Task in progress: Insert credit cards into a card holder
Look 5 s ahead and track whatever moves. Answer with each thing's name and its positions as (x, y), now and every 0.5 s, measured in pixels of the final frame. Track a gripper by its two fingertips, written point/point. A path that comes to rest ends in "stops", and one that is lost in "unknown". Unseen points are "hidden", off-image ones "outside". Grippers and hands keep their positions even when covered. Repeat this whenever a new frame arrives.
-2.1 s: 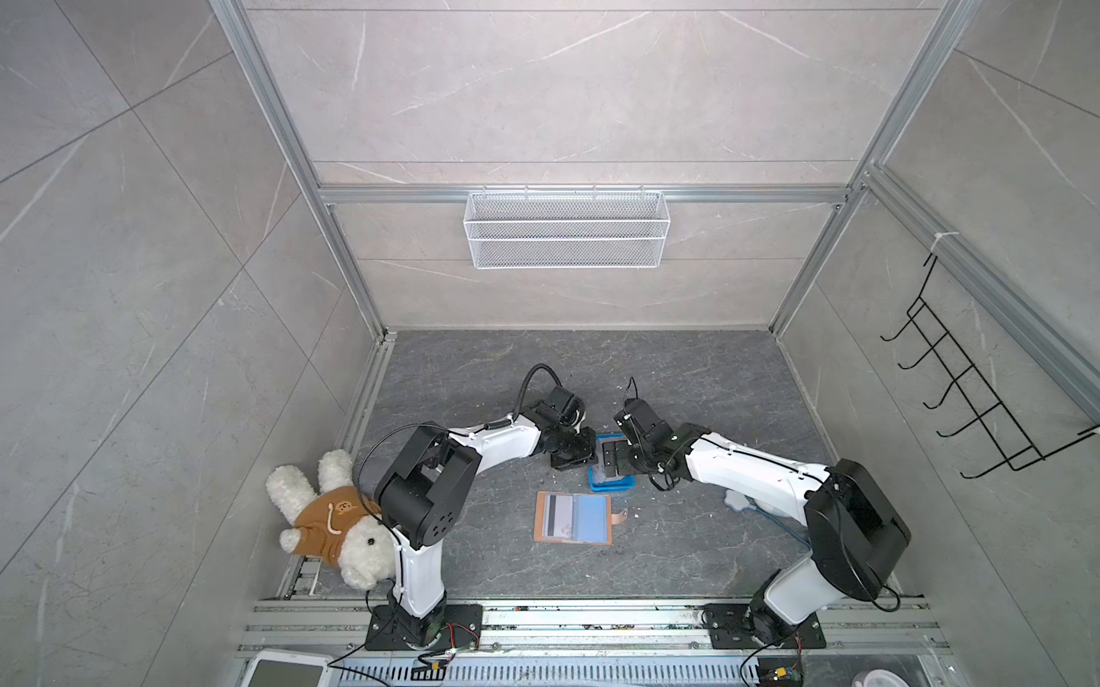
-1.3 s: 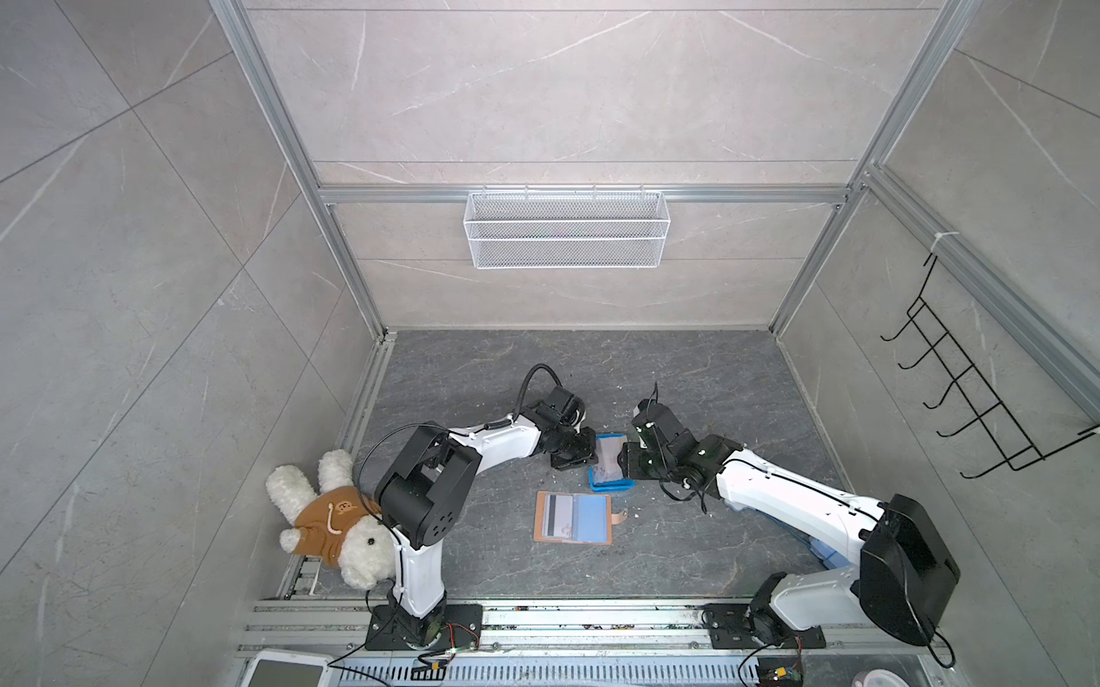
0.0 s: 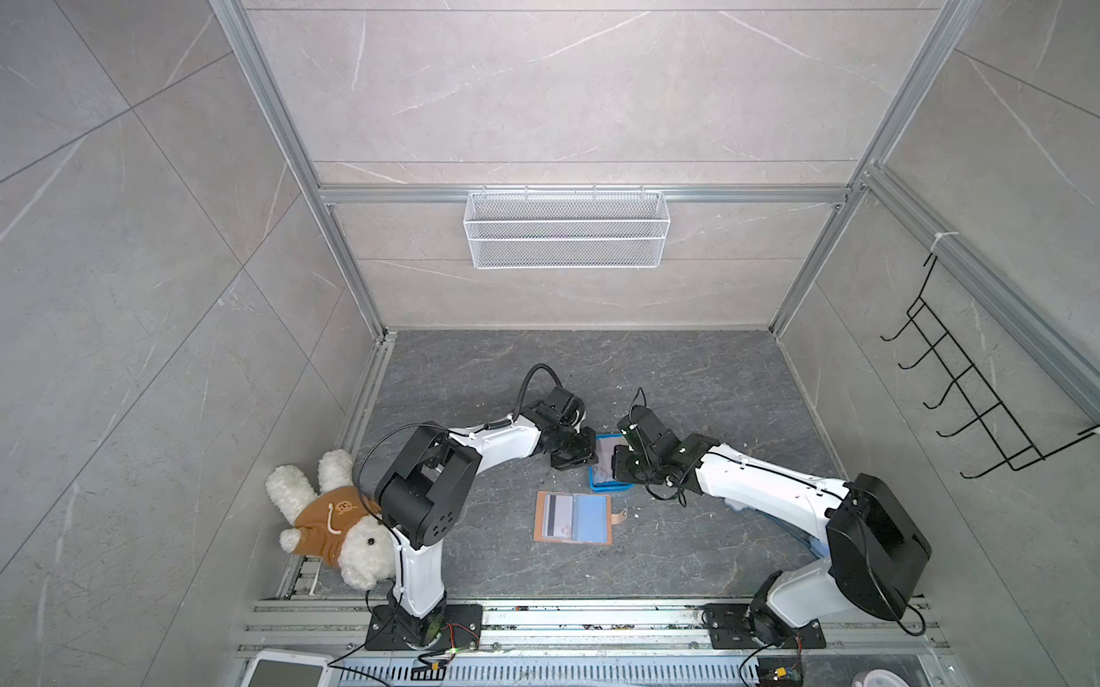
robot's left gripper: (597, 461)/(598, 461) (597, 461)/(598, 461) (597, 461)/(598, 461) (597, 461)/(598, 461) (595, 460)/(595, 460) (580, 453)/(580, 453) (581, 464)/(582, 464) (587, 464)/(588, 464) (587, 464)/(588, 464) (583, 471)/(584, 471) (574, 481)/(579, 479)

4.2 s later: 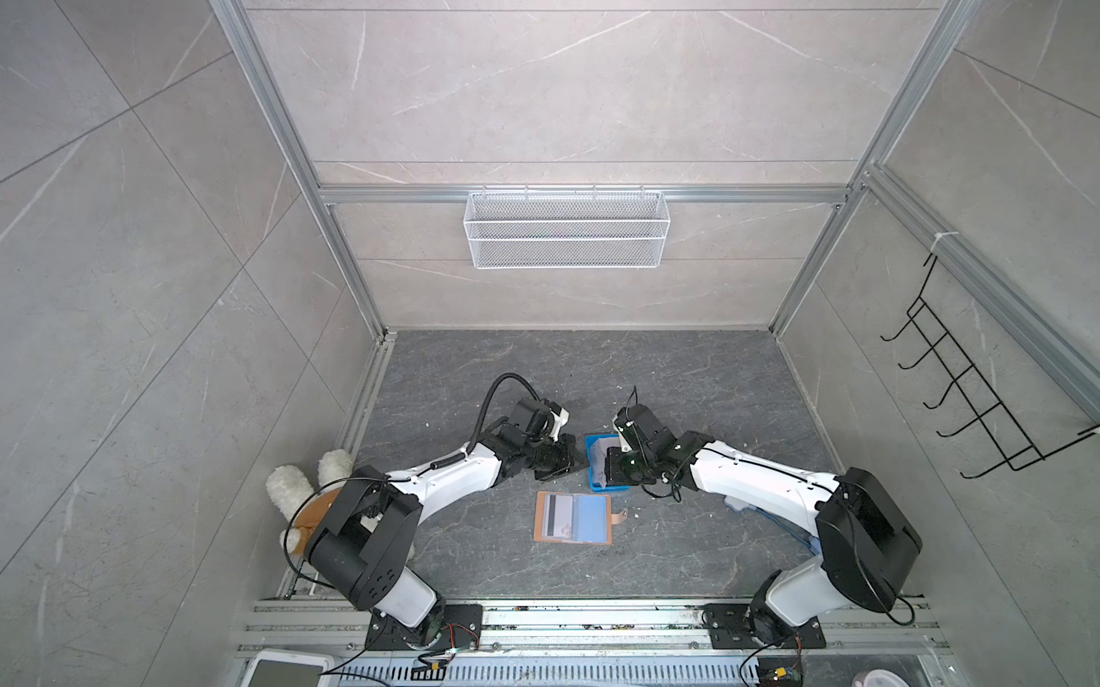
pale pink credit card: (608, 459) (610, 459) (617, 456) (627, 441) (626, 437) (623, 435) (615, 432) (607, 428) (593, 433) (574, 456) (567, 479)
robot's left gripper: (587, 464)/(588, 464) (578, 475)/(580, 474) (578, 481)/(582, 477) (595, 463)/(599, 458) (601, 452)/(603, 447) (607, 446)/(608, 442) (611, 445)/(612, 441) (611, 439)/(611, 439) (583, 429)/(583, 429) (566, 465)/(567, 465) (557, 481)/(557, 480)
robot's right gripper: (605, 471)/(608, 471) (613, 468)/(614, 468) (628, 466)/(629, 467) (640, 449)/(641, 449) (635, 446)/(636, 446) (633, 446)/(634, 446) (630, 445)/(631, 445) (627, 446)/(628, 447) (621, 483)/(629, 486) (618, 512)/(632, 515) (612, 515)/(621, 516)

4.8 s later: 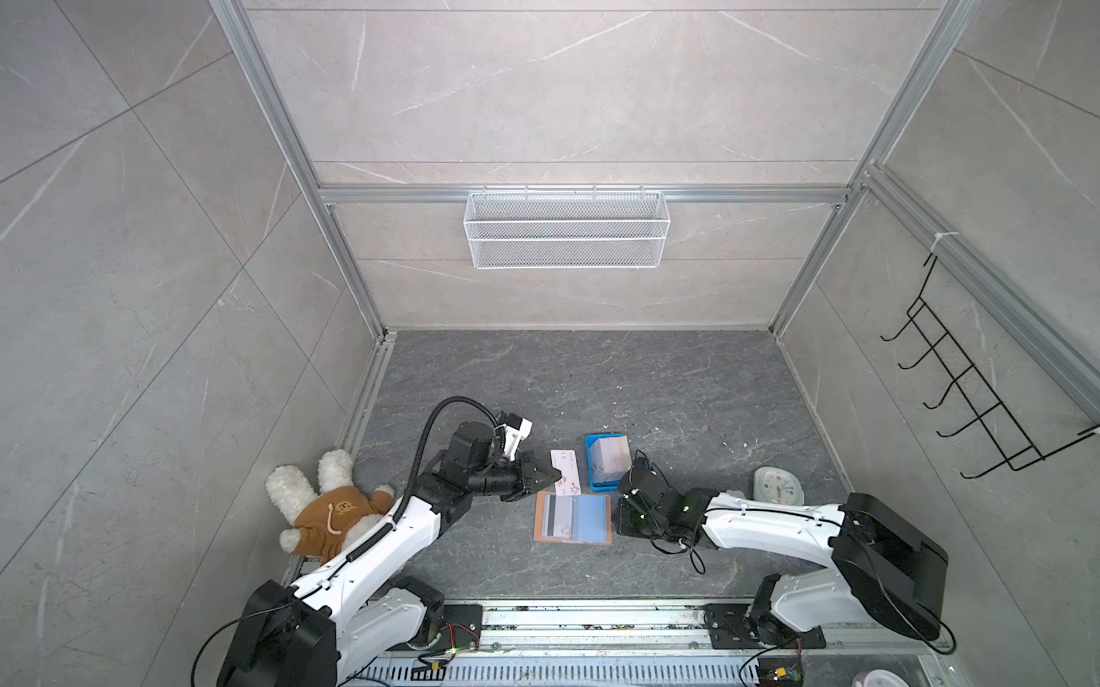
pale pink credit card: (566, 472) (570, 489) (578, 503) (587, 506) (592, 510) (594, 509) (593, 518) stops
tan card holder with clear sleeves: (574, 519) (587, 518) (599, 518) stops
robot's left gripper: (559, 476)/(559, 476) (556, 483)/(557, 483) (576, 512)/(576, 512) (583, 506)/(584, 506) (588, 510)/(588, 510) (589, 510)/(590, 510) (592, 520)/(592, 520) stops
robot's right gripper: (612, 518)/(627, 520) (620, 516)/(621, 516) (644, 507)/(649, 507) (640, 501)/(650, 501) (636, 516)/(642, 516) (640, 524)/(645, 524) stops

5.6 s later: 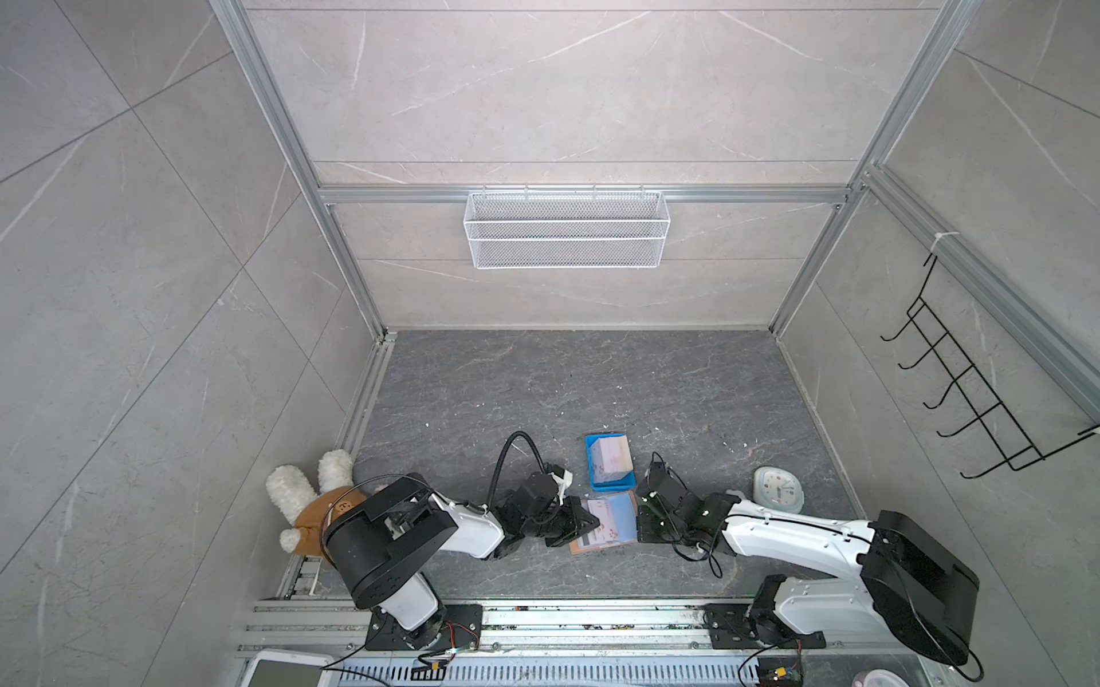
robot's left gripper: (597, 525)/(599, 524) (581, 532)/(587, 529) (566, 536)/(574, 533) (571, 535)/(578, 532) (578, 531)/(585, 528) (585, 526)/(592, 523) (589, 524)/(595, 522) (588, 524)/(594, 522) stops

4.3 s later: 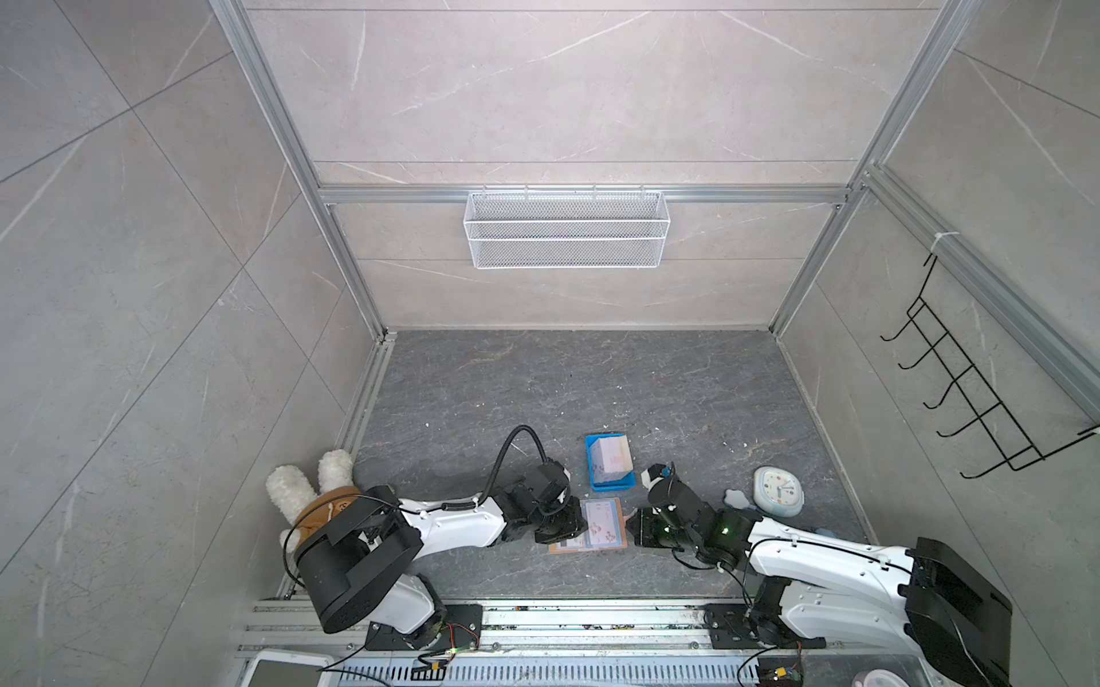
pale pink credit card: (598, 522) (599, 522) (599, 521) (600, 520) (598, 520) (587, 521) (575, 522) (564, 522) stops
robot's left gripper: (584, 528)/(587, 527) (586, 527)/(588, 527) (587, 527)/(588, 527) (588, 527)/(590, 527) (588, 527)/(589, 526) (566, 511)/(568, 510) (548, 491)/(552, 489) (547, 490)/(552, 487) (555, 476)/(560, 474) (567, 461)/(572, 460) (563, 474)/(571, 471)
robot's right gripper: (626, 525)/(630, 526) (624, 525)/(628, 525) (622, 526)/(627, 527) (614, 528)/(621, 528) (609, 528)/(614, 528) (598, 529)/(604, 529) (565, 528)/(574, 526) (550, 527)/(560, 523) (562, 508)/(573, 505) (595, 477)/(610, 476) (603, 479)/(620, 479)

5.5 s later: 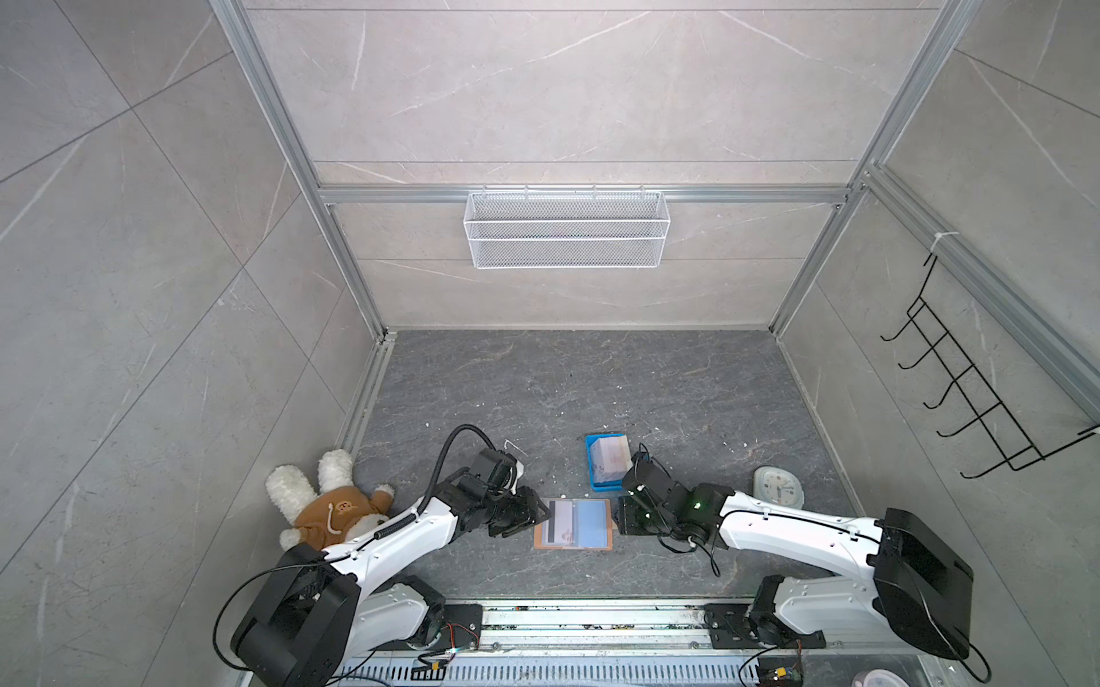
robot's left gripper: (533, 523)/(549, 515) (533, 532)/(550, 525) (544, 526)/(558, 518) (556, 522)/(570, 514) (563, 522)/(577, 515) stops
robot's right gripper: (613, 516)/(633, 516) (615, 521)/(628, 521) (613, 523)/(625, 522) (612, 523)/(623, 522) (608, 523)/(623, 521) (607, 519)/(620, 518) (586, 533)/(595, 531) stops

